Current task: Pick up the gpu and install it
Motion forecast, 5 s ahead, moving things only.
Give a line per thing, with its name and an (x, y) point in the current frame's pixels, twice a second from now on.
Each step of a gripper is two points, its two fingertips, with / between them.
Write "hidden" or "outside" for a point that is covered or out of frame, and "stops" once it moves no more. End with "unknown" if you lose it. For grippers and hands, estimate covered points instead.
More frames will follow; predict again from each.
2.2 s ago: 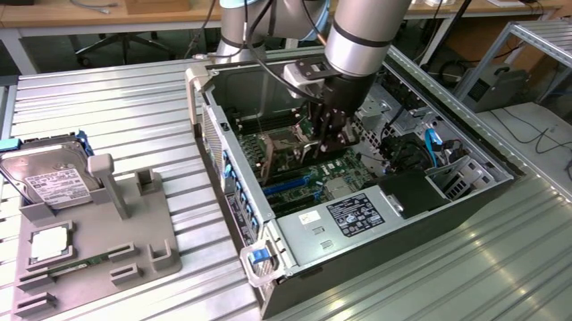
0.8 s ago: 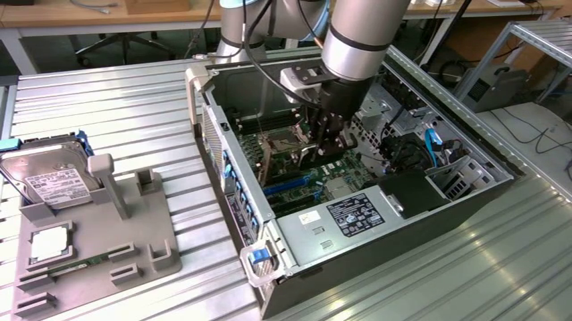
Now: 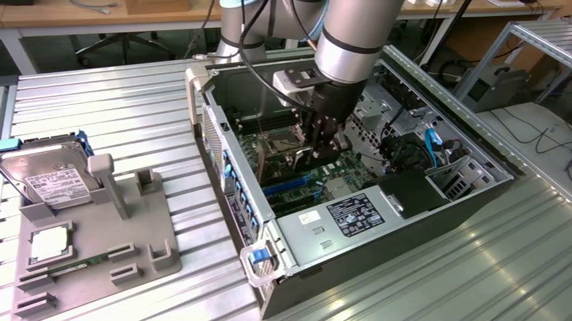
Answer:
graphics card: (300, 161) (295, 166) (290, 169) (289, 169) (288, 170) (288, 171) (288, 172) stops
black robot gripper: (315, 160)/(312, 154) (309, 164)/(306, 159) (305, 167)/(302, 161) (303, 167)/(300, 162) (302, 168)/(299, 163) (301, 169)/(299, 164) (301, 170)/(299, 165) stops

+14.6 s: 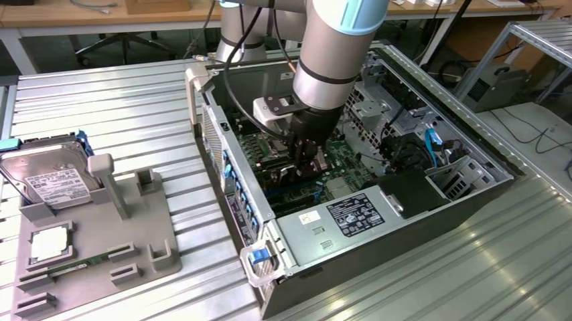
black robot gripper: (299, 178)/(297, 173) (299, 178)/(297, 173) (300, 178)/(297, 172) (301, 178)/(296, 169) (302, 177)/(296, 166) (302, 177)/(296, 163) stops

